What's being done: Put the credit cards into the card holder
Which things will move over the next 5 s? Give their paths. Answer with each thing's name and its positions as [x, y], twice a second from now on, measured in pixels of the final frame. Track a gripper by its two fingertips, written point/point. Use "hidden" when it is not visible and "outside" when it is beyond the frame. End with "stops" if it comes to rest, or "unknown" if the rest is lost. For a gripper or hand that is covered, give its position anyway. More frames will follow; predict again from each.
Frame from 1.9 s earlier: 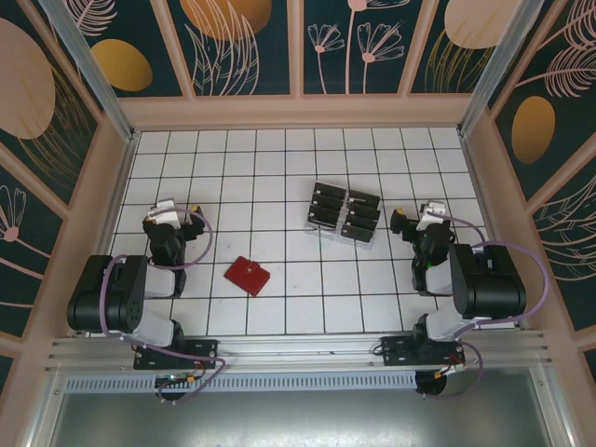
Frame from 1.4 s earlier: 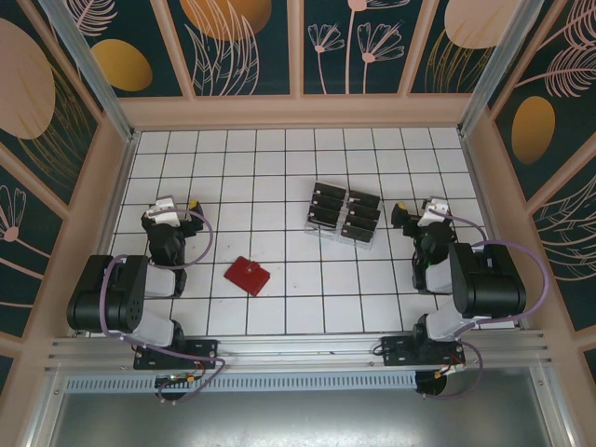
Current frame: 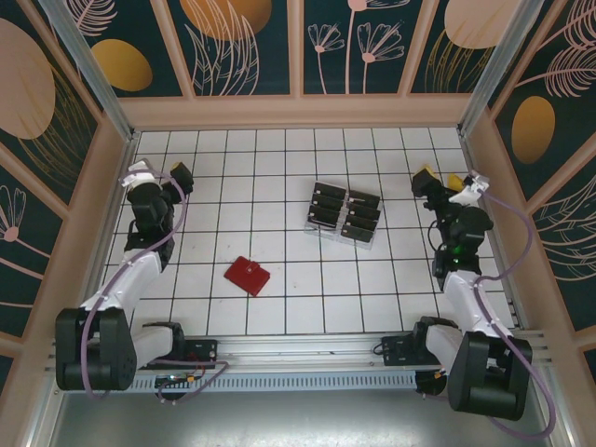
red card holder: [247, 276] [247, 276] [247, 276] [252, 276] [253, 281] [252, 282] [252, 282] [254, 281] [265, 272] [275, 264] [276, 252]
robot's left gripper: [146, 181]/[176, 166] [186, 223]/[210, 205] [215, 260]/[239, 243] [230, 270]/[254, 253] [239, 262]/[262, 246] [212, 234]/[233, 214] [186, 224]/[207, 202] [189, 221]/[209, 200] [189, 220]/[209, 199] [196, 219]/[216, 200] [227, 242]/[247, 227]
robot's right gripper: [425, 166]/[448, 175] [317, 207]/[336, 207] [320, 218]/[350, 221] [322, 222]/[346, 224] [315, 233]/[336, 234] [277, 266]/[295, 263] [249, 274]/[262, 271] [252, 280]/[265, 276] [258, 278]/[261, 277] [278, 265]/[278, 265] [281, 247]/[281, 247]

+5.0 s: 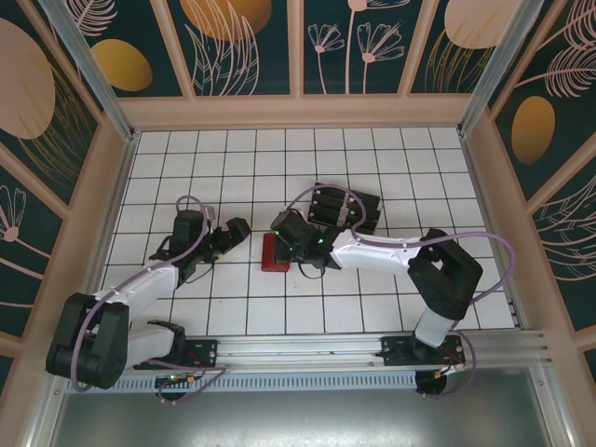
red card holder: [276, 252] [265, 245] [262, 243] [258, 247] [264, 252] [274, 257] [267, 256] [265, 257] [270, 260] stops
robot's left gripper: [228, 242]/[248, 227] [239, 239]/[255, 225] [248, 234]/[259, 223] [257, 233]/[258, 232] [250, 243]/[258, 237] [242, 242]/[258, 232] [243, 240]/[259, 232] [244, 242]/[251, 238] [244, 249]/[246, 248] stops
robot's right gripper: [281, 247]/[281, 247] [272, 240]/[272, 240] [268, 238]/[268, 238] [269, 240]/[270, 240] [288, 244]/[288, 244] [285, 246]/[285, 246] [274, 238]/[274, 238] [280, 240]/[280, 240] [307, 260]/[307, 260] [304, 252]/[313, 254] [281, 254]/[284, 254]

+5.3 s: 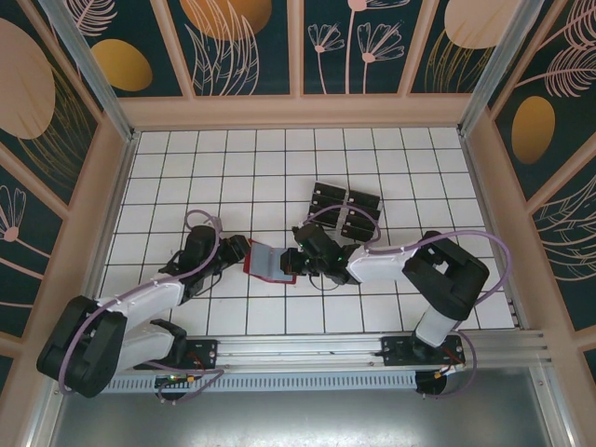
clear stand with black cards: [343, 215] [343, 215] [343, 215] [343, 215] [343, 215] [343, 215] [344, 214] [348, 210] [351, 205] stops
black credit card: [322, 222] [322, 222] [322, 222] [322, 222] hidden hidden hidden hidden hidden [330, 207] hidden
robot's left gripper: [237, 247]/[246, 242] [248, 240]/[261, 238] [240, 257]/[254, 256] [237, 257]/[252, 256] [236, 246]/[262, 242] [234, 229]/[265, 223] [233, 228]/[264, 221] [234, 230]/[265, 224] [236, 227]/[267, 221] [223, 220]/[253, 211] [224, 221]/[254, 211]
robot's right gripper: [282, 263]/[282, 263] [283, 262]/[283, 262] [290, 265]/[290, 265] [290, 265]/[291, 265] [292, 224]/[301, 225] [303, 230]/[314, 231] [297, 236]/[307, 237] [299, 216]/[309, 217] [300, 199]/[309, 200] [313, 196]/[324, 195] [322, 206]/[334, 202]

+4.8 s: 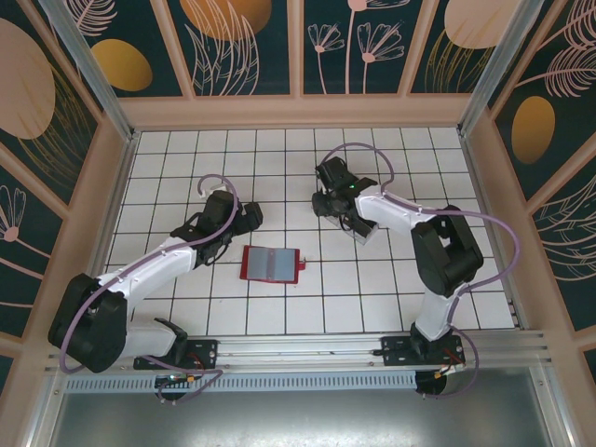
black credit card: hidden hidden hidden hidden [319, 210] [311, 204] [296, 207] [283, 233] [275, 254] [280, 261] [289, 257]
robot's left gripper: [223, 220]/[253, 210] [224, 222]/[254, 213] [225, 223]/[254, 214] [226, 222]/[256, 213] [226, 222]/[256, 213] [227, 223]/[256, 213] [223, 226]/[252, 216] [213, 231]/[242, 218] [212, 233]/[241, 221] [213, 233]/[242, 221] [219, 237]/[248, 226]
robot's right gripper: [320, 205]/[331, 202] [322, 204]/[334, 200] [321, 206]/[330, 203] [321, 207]/[329, 204] [325, 207]/[326, 206] [324, 199]/[324, 199] [288, 200]/[288, 200] [287, 239]/[287, 239] [275, 253]/[275, 253] [284, 265]/[284, 265] [296, 252]/[296, 252]

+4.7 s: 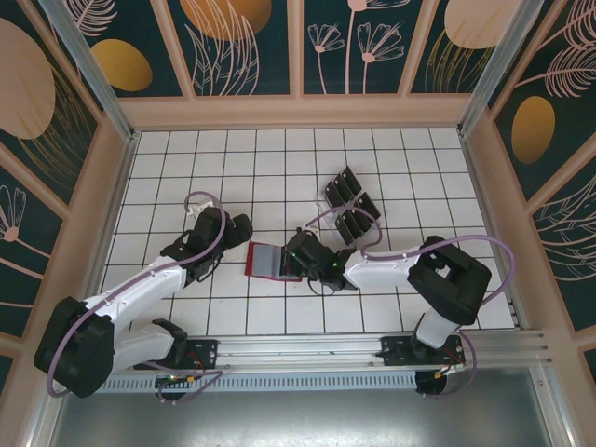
black credit card: [285, 260] [291, 256] [297, 251] [296, 250] [295, 249] [293, 251] stops
robot's left gripper: [214, 234]/[243, 222] [224, 241]/[254, 233] [234, 243]/[266, 244] [236, 246]/[268, 249] [228, 254]/[260, 257] [226, 255]/[258, 257] [226, 255]/[258, 257] [225, 255]/[258, 257] [231, 247]/[264, 250] [240, 253]/[272, 259] [237, 254]/[269, 259]
robot's right gripper: [290, 259]/[290, 259] [295, 252]/[295, 252] [301, 251]/[301, 251] [301, 250]/[301, 250] [300, 250]/[300, 250] [296, 250]/[296, 250] [294, 253]/[294, 253] [291, 253]/[291, 253] [294, 254]/[294, 254] stops

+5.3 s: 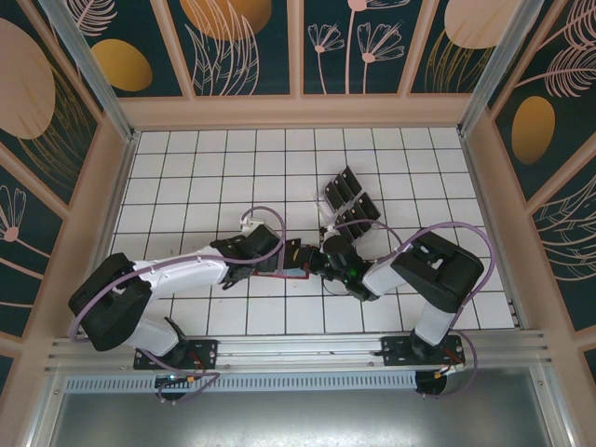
black credit card: [292, 254] [292, 254] [292, 251] [287, 248] [286, 250] [286, 253] [285, 254] [283, 257] stops
robot's right gripper: [297, 254]/[297, 254] [296, 254]/[296, 254] [295, 251]/[295, 251] [291, 248]/[291, 248] [289, 251]/[289, 251] [291, 253]/[291, 253] [290, 254]/[290, 254] [287, 256]/[287, 256] [289, 260]/[289, 260] [288, 260]/[288, 260] [282, 259]/[283, 259]

